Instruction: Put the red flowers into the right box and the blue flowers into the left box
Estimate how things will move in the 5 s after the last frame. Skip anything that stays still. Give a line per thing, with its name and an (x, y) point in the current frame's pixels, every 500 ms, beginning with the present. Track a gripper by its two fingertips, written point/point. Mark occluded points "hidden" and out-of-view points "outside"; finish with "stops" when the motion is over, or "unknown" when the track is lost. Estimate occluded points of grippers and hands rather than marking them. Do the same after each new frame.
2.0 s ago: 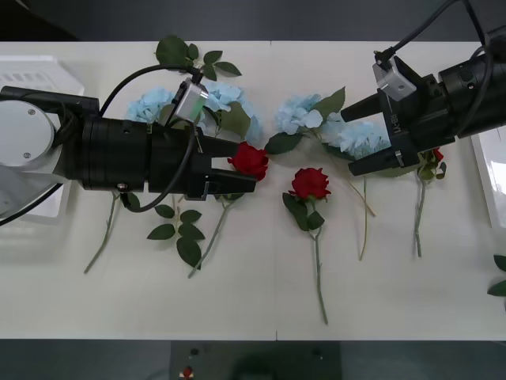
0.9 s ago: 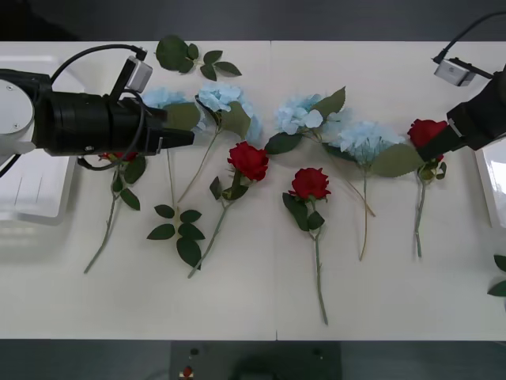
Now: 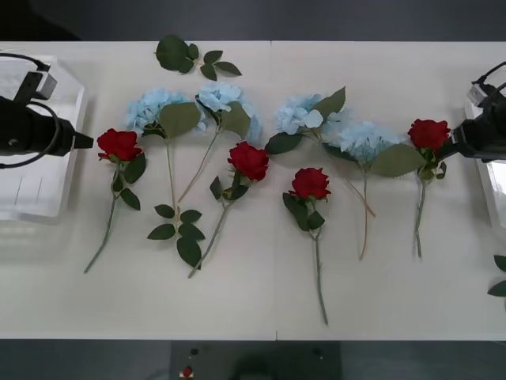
red rose: (117, 185) (117, 185) (117, 185) (115, 184) (113, 169) (134, 138) (183, 105) (237, 93) (286, 90) (311, 89) (328, 100)
red rose: (426, 170) (426, 170) (426, 170) (427, 172) (425, 172) (423, 167) (434, 163) (439, 161) stops
robot's left gripper: (89, 142)/(50, 135) (125, 168)/(88, 160) (134, 181)/(100, 172) (116, 178)/(109, 176) (119, 166)/(118, 166) (140, 128)/(140, 128) (191, 105)/(191, 105) (232, 99)/(232, 99) (287, 89)/(287, 89) (312, 87)/(311, 87) (330, 99)/(330, 99)
robot's right gripper: (439, 156)/(480, 159) (416, 166)/(454, 168) (399, 166)/(435, 169) (401, 175)/(438, 177) (413, 178)/(430, 179) (424, 173)/(424, 173) outside outside (437, 128)/(461, 120) (426, 151)/(429, 145) (371, 163)/(368, 149)

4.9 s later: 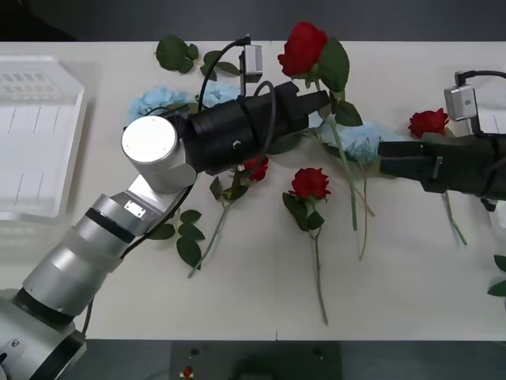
red rose: (327, 99) (332, 104) (330, 104) (331, 101) (356, 93) (489, 91) hidden hidden (504, 142) hidden hidden
blue hydrangea: (165, 131) (165, 131) (165, 131) (165, 131) (165, 131) (165, 131) (165, 131) (165, 131) (157, 125) (117, 97) (78, 68)
robot's left gripper: (326, 94)/(326, 94) (332, 100)/(332, 100) (332, 100)/(332, 100) (325, 99)/(310, 108) (239, 161)/(221, 159) (142, 159)/(113, 147) (175, 150)/(138, 146) (185, 149)/(148, 147) (183, 144)/(159, 143) (175, 149)/(175, 149) (117, 112)/(116, 112)
robot's right gripper: (383, 161)/(380, 148) (330, 176)/(331, 157) (314, 166)/(315, 161) (315, 164)/(315, 163) (348, 153)/(349, 153) (490, 146)/(490, 146) outside outside outside (488, 129)/outside (448, 149)/(495, 152)

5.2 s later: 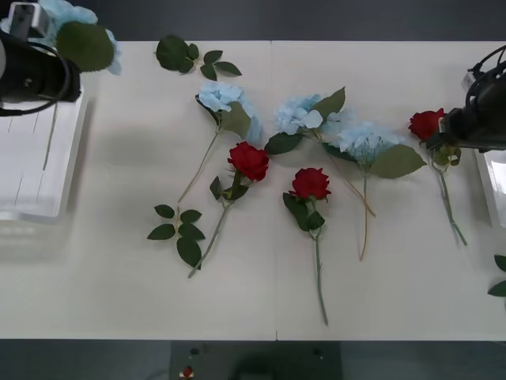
red rose: (439, 161) (439, 161) (439, 161) (439, 161) (436, 161) (433, 161) (436, 152) (462, 107) (489, 78) hidden hidden
blue hydrangea: (62, 57) (6, 83) (9, 120) (22, 144) stops
blue hydrangea: (224, 126) (224, 126) (224, 126) (224, 126) (224, 126) (224, 126) (224, 126) (224, 126) (221, 119) (215, 102) (124, 61)
robot's left gripper: (64, 85)/(63, 85) outside outside (22, 147)/outside (65, 124)/(19, 124) (169, 121)/(129, 115) (217, 135)/(181, 125) (230, 153)/(199, 141) (218, 149)/(212, 147) (206, 131)/(206, 131) (84, 52)/(83, 52)
robot's right gripper: (431, 145)/(477, 149) (426, 166)/(470, 165) (414, 171)/(455, 167) (412, 175)/(453, 170) (413, 177)/(453, 172) (419, 176)/(447, 173) (433, 173)/(433, 173) (451, 134)/(451, 134) outside outside outside

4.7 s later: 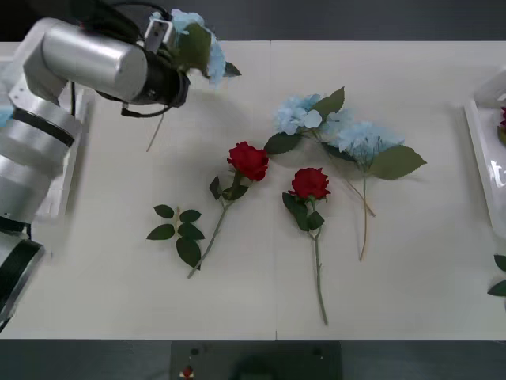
blue hydrangea: (186, 62) (83, 60) (2, 71) (7, 103) (13, 115) stops
blue hydrangea: (370, 168) (370, 168) (370, 168) (370, 168) (370, 168) (370, 168) (370, 168) (363, 150) (345, 105) (327, 60) (313, 51)
robot's left gripper: (174, 89)/(174, 89) (8, 30)/(7, 29) outside outside outside (23, 119)/outside (132, 101)/(95, 96) (218, 149)/(183, 140) (248, 187)/(216, 169) (249, 196)/(218, 176) (221, 176)/(190, 154)
robot's right gripper: outside outside (458, 121)/(498, 135) (402, 131)/(443, 149) (356, 163)/(398, 172) (341, 182)/(382, 185) (343, 187)/(371, 189) (355, 187)/(356, 187) (358, 134)/(358, 134) (331, 95)/(331, 95) (303, 96)/(303, 95)

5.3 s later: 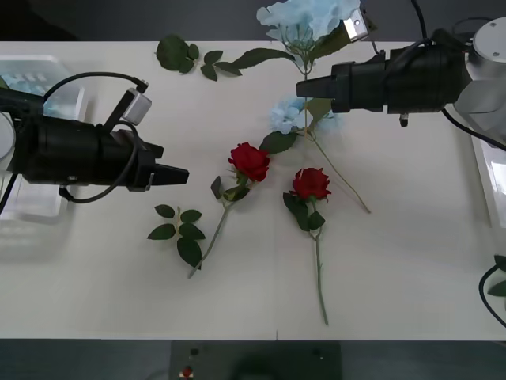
blue hydrangea: (305, 46) (285, 46) (277, 44) (277, 44) (266, 42) (240, 38) hidden hidden hidden hidden hidden
robot's left gripper: (186, 175)/(164, 153) (232, 166)/(213, 143) (304, 171)/(277, 152) (294, 159)/(290, 157) (292, 156)/(292, 156) (258, 137)/(257, 137) (151, 129)/(151, 129) (28, 99)/(28, 99) outside outside outside
robot's right gripper: (297, 88)/(297, 88) (276, 82)/(276, 82) (266, 81)/(266, 81) (266, 81)/(266, 81) (264, 82)/(267, 81) (280, 80)/(292, 78) (313, 107)/(332, 96) (355, 129)/(380, 110) (335, 146)/(360, 124) (316, 155)/(342, 133) (319, 153)/(336, 139)

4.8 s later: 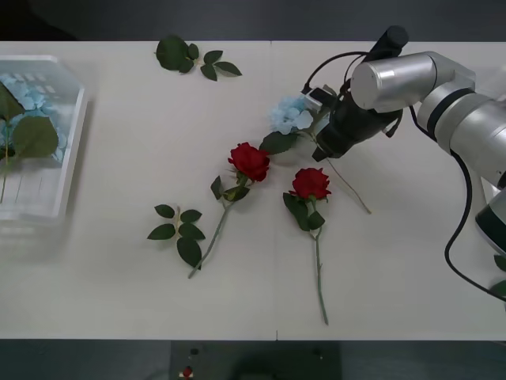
blue hydrangea: (308, 132) (308, 132) (308, 132) (308, 132) (308, 132) (308, 131) (308, 131) (308, 126) (338, 98) (366, 89) (369, 121)
red rose: (234, 194) (234, 194) (234, 194) (234, 194) (234, 194) (234, 194) (234, 194) (231, 183) (222, 153) (215, 96) (226, 67)
robot's left gripper: outside outside (36, 159)/(6, 147) (159, 158)/(129, 136) (219, 183)/(187, 162) (248, 210)/(214, 188) (255, 195)/(231, 181) (243, 184)/(242, 184) (223, 158)/(223, 158) (218, 82)/(218, 82) (249, 62)/(248, 62)
robot's right gripper: (316, 156)/(339, 134) (324, 145)/(329, 141) (322, 150)/(332, 141) (307, 153)/(333, 134) (310, 154)/(337, 133) (311, 152)/(330, 137) (316, 150)/(323, 144) (310, 149)/(311, 149) (345, 108)/(346, 108) (371, 111)/(371, 111) (377, 150)/(378, 149)

